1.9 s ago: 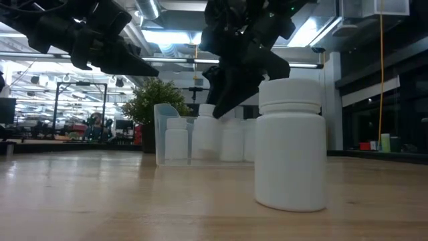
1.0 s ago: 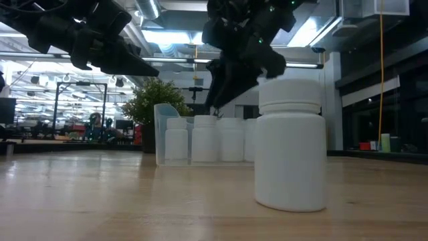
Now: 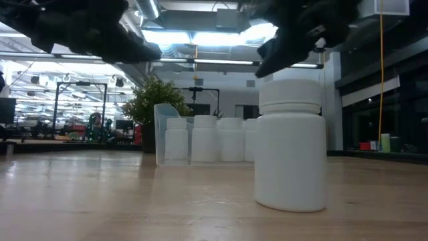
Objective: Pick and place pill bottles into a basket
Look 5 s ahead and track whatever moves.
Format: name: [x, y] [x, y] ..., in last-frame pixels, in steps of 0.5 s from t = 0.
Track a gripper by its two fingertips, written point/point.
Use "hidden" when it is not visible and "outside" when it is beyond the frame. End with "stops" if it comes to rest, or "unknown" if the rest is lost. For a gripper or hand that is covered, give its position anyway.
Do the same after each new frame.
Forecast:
robot's left gripper: [161, 59]/[160, 59] [149, 44]/[149, 44] [130, 30]/[130, 30] [118, 30]/[118, 29] [121, 43]/[121, 43] [120, 46]/[119, 46] [115, 41]/[115, 40] stops
robot's right gripper: [258, 81]/[258, 81] [287, 69]/[287, 69] [328, 48]/[327, 48] [368, 23]/[368, 23] [350, 20]/[350, 20] [372, 81]/[371, 81] [395, 123]/[394, 124] [366, 154]/[363, 154] [384, 159]/[345, 159] [365, 190]/[311, 182] [347, 204]/[292, 186]

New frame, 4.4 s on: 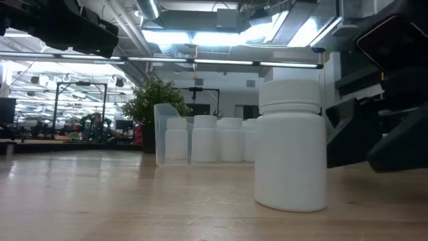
white pill bottle: [291, 145] [291, 145] [291, 145] [291, 145] [290, 145] [289, 144] [282, 124] [274, 93] [267, 75] [260, 57] [255, 48]
robot's left gripper: [116, 41]/[115, 41] [115, 42]/[115, 42] [116, 43]/[115, 42] [115, 44]/[114, 44] [115, 44]/[114, 44] [115, 44]/[114, 44] [116, 45]/[114, 44] [128, 37]/[120, 32] [139, 28]/[119, 12] [150, 16]/outside [205, 30]/[204, 16]
robot's right gripper: [368, 183]/[315, 176] [350, 199]/[294, 183] [314, 209]/[272, 192] [304, 225]/[261, 203] [301, 217]/[258, 198] [291, 205]/[260, 194] [285, 201]/[257, 197] [273, 127]/[251, 132] [247, 83]/[234, 91] [254, 57]/[242, 65] [250, 66]/[243, 71]

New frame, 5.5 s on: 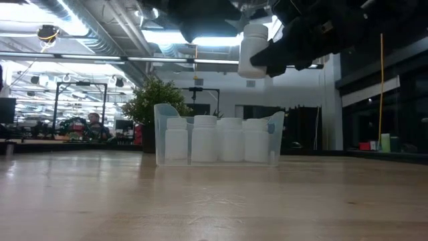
white pill bottle: [253, 52] [250, 42] [247, 36] [235, 43] [234, 41] [234, 41] [234, 41] [224, 41] [212, 41] [200, 51] [192, 64]
robot's left gripper: [236, 34]/[239, 19] [242, 34]/[246, 18] [242, 34]/[246, 19] [240, 38]/[243, 22] [241, 36]/[244, 21] [242, 33]/[244, 17] [242, 30]/[242, 20] [239, 31]/[239, 22] [220, 30]/[218, 21] [206, 36]/[205, 28] [196, 41]/[195, 35]
robot's right gripper: [251, 68]/[243, 73] [247, 58]/[240, 64] [245, 51]/[237, 57] [230, 60]/[224, 66] [230, 59]/[223, 64] [229, 57]/[223, 62] [230, 57]/[223, 63] [229, 57]/[223, 63] [237, 52]/[228, 60] [264, 50]/[263, 50] [290, 56]/[290, 57]

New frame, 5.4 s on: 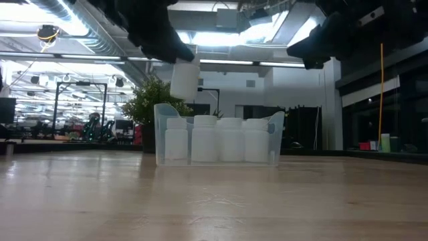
white pill bottle: [186, 75] [181, 98] [179, 116] [179, 120] [178, 126] [176, 130] [173, 138] stops
robot's left gripper: [191, 65]/[191, 60] [185, 86]/[185, 82] [186, 104]/[186, 103] [185, 109]/[186, 108] [184, 115]/[185, 115] [184, 114]/[185, 114] [185, 113]/[187, 113] [200, 76]/[201, 71] [169, 47]/[168, 44] [162, 48]/[162, 48] [136, 61]/[136, 61]
robot's right gripper: [290, 56]/[289, 57] [289, 55]/[289, 55] [289, 53]/[288, 54] [289, 53]/[288, 54] [289, 53]/[288, 53] [288, 52]/[288, 53] [288, 52]/[288, 53] [288, 52]/[288, 52] [298, 48]/[298, 48] [318, 52]/[317, 53] [323, 46]/[323, 47]

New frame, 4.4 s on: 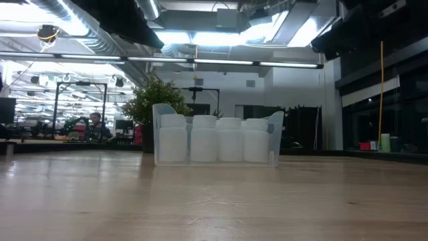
robot's left gripper: [163, 46]/[163, 46] [142, 58]/[142, 58] [119, 66]/[119, 66] [116, 62]/[116, 62] [117, 62]/[117, 62] [117, 63]/[117, 63] stops
robot's right gripper: [315, 47]/[314, 47] [323, 52]/[322, 52] [333, 29]/[333, 29] [345, 35]/[345, 35] [354, 45]/[354, 45] [354, 38]/[354, 38] [355, 38]/[353, 39] [355, 38]/[353, 39] [355, 38]/[353, 39] [364, 36]/[362, 37] [359, 51]/[357, 52]

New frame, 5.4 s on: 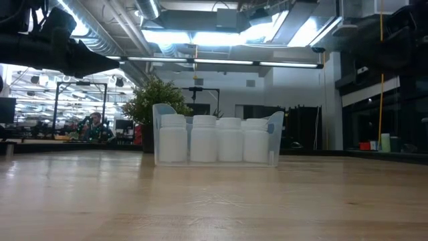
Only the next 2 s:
robot's right gripper: [356, 55]/[354, 56] [344, 62]/[343, 63] stops

